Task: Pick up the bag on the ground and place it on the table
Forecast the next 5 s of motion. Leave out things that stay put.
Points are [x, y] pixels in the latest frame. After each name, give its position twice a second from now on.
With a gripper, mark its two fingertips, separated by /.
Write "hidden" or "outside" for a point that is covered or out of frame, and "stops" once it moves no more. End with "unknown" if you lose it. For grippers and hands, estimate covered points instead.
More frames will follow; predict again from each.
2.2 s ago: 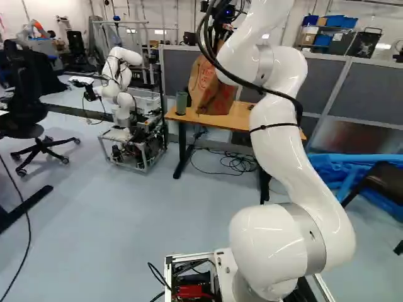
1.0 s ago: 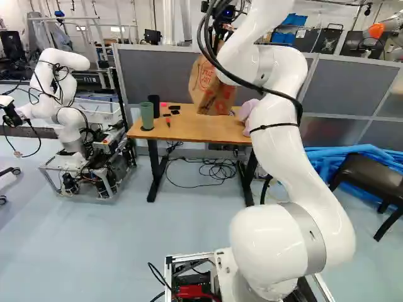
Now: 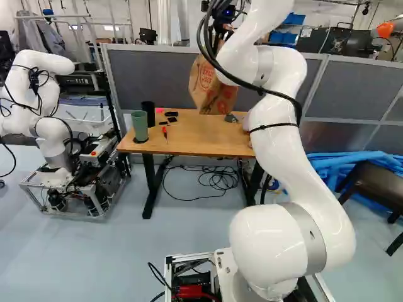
brown paper bag: [213, 81] [213, 81] [213, 83] [214, 89] [214, 96] [214, 103] [216, 110] [216, 116] [216, 120] stops
robot's right gripper: [212, 66]/[213, 66] [212, 65]/[212, 65] [212, 66]/[212, 66] [211, 75]/[212, 75] [211, 83]/[212, 83] [211, 91]/[212, 91] [212, 98]/[212, 98] [212, 105]/[213, 105] [213, 111]/[214, 112] [213, 112]/[214, 112] [206, 110]/[221, 111]

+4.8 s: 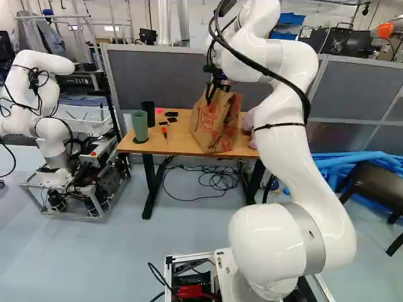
brown paper bag: [216, 121] [216, 121] [216, 120] [216, 120] [216, 120] [216, 120] [216, 120] [216, 119] [215, 117] [213, 113] [212, 110]
robot's right gripper: [210, 111]/[217, 112] [203, 107]/[225, 110] [203, 104]/[226, 107] [204, 98]/[227, 101] [205, 93]/[229, 96] [206, 88]/[232, 91] [208, 83]/[235, 86] stops

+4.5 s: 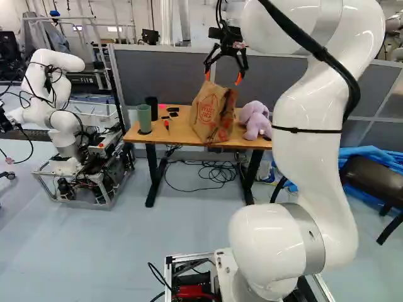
robot's right gripper: [208, 82]/[235, 85] [208, 82]/[235, 85] [208, 82]/[235, 85] [208, 82]/[235, 85] [208, 83]/[235, 86] [207, 85]/[234, 89] [207, 90]/[233, 93] [206, 96]/[232, 98] [206, 103]/[231, 104] [206, 110]/[231, 111] [207, 117]/[231, 118]

